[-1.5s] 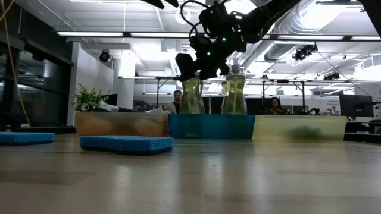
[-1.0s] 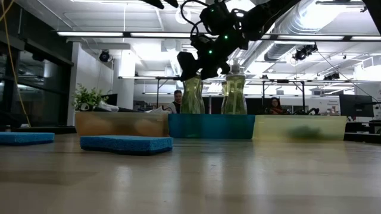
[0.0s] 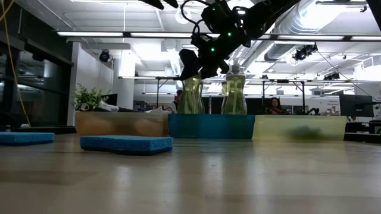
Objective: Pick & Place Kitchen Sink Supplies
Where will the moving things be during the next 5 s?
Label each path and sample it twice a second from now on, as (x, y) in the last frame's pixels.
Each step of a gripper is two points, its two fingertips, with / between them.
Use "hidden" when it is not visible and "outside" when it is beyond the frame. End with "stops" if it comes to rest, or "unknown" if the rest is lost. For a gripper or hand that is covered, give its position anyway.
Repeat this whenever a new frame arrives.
blue sponge: (23, 139) (23, 139) (23, 139) (23, 139) (23, 139) (23, 139) (23, 139) (23, 139) (32, 131) (56, 111) (80, 91)
robot's left gripper: (164, 9)/(178, 7) (164, 9)/(177, 8) (163, 10)/(176, 8) (156, 6)/(168, 5) (140, 16)/(149, 10) (110, 51)/(126, 46) (77, 108)/(82, 97) (43, 118)/(24, 106) (35, 133)/(11, 133) (27, 145)/(10, 148) (43, 136)/(42, 136)
robot's right gripper: (182, 78)/(194, 79) (181, 77)/(196, 79) (184, 67)/(199, 70) (189, 42)/(203, 49) outside/(218, 2) outside outside outside outside outside outside

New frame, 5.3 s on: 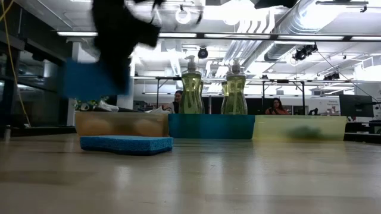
blue sponge: (95, 80) hidden hidden hidden hidden hidden hidden hidden hidden (276, 55) (277, 91)
robot's left gripper: (114, 99)/(113, 98) outside outside outside outside outside outside outside outside (182, 4)/outside (181, 22)/(184, 7)
robot's right gripper: outside/(255, 8) outside outside outside outside outside outside outside (264, 17)/(264, 17) (279, 55)/(279, 55) (283, 94)/(283, 94)

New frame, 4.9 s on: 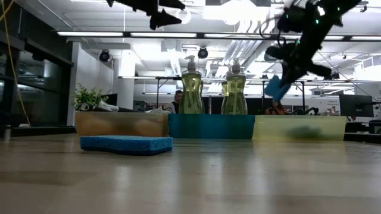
blue sponge: (277, 88) (277, 102) (276, 116) (279, 127) (282, 131) stops
robot's left gripper: (183, 20)/(186, 6) (171, 13)/outside (160, 2)/outside (157, 1)/outside outside (145, 11)/outside (137, 39)/(144, 14) (110, 88)/(132, 65) (97, 127)/(131, 107) (92, 150)/(128, 136) (88, 160)/(109, 156)
robot's right gripper: (280, 88)/(281, 88) (282, 106)/(282, 107) (281, 117)/(281, 117) (280, 117)/(284, 119) (280, 115)/(289, 118) (280, 94)/(288, 99) (274, 42)/(277, 50) outside outside stops

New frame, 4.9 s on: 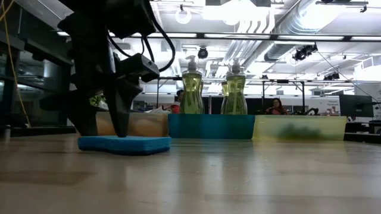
blue sponge: (124, 144) (142, 126) (160, 107) (197, 45) (215, 1) (215, 1) (207, 2) (201, 4) (203, 3) (204, 3) (209, 9)
robot's left gripper: (89, 159)/(117, 151) (90, 161)/(95, 160) (125, 131)/(125, 131) (198, 41)/(198, 41) outside outside outside outside outside outside outside
robot's right gripper: outside outside outside outside outside outside outside/(234, 9) outside/(214, 8) outside/(207, 2) outside (215, 8)/(215, 8)

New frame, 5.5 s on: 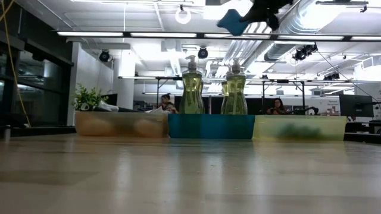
blue sponge: (234, 23) (269, 47) (278, 75) (274, 97) (270, 112) (268, 118) (268, 119) (269, 123) (272, 128) stops
robot's left gripper: outside (158, 19)/(172, 18) (141, 34)/(150, 21) (133, 41)/(136, 24) (132, 45)/(134, 29) (132, 45)/(134, 28) (132, 45)/(134, 28) (132, 45)/(134, 28) (132, 43)/(135, 25) (133, 36)/(134, 16) (124, 56)/(126, 36)
robot's right gripper: (239, 22)/(239, 22) (282, 43)/(282, 43) (279, 72)/(279, 72) (278, 99)/(278, 99) (272, 113)/(272, 113) (271, 113)/(271, 113) (271, 113)/(272, 114) (269, 112)/(273, 115) (271, 101)/(275, 105) (277, 48)/(278, 54) (293, 27)/(293, 35)

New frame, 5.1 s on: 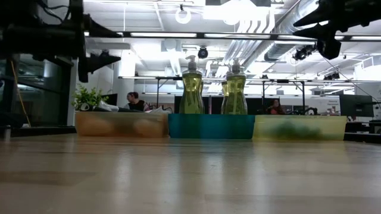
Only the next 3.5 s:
robot's left gripper: (122, 57)/(123, 36) (113, 60)/(115, 40) (103, 61)/(105, 41) (104, 59)/(105, 39) (104, 57)/(105, 37) (101, 71)/(105, 58) stops
robot's right gripper: (293, 27)/(292, 34) (291, 17)/(290, 25) (288, 24)/(286, 32) (294, 32)/(291, 40) (300, 52)/(297, 59) (305, 56)/(301, 62) stops

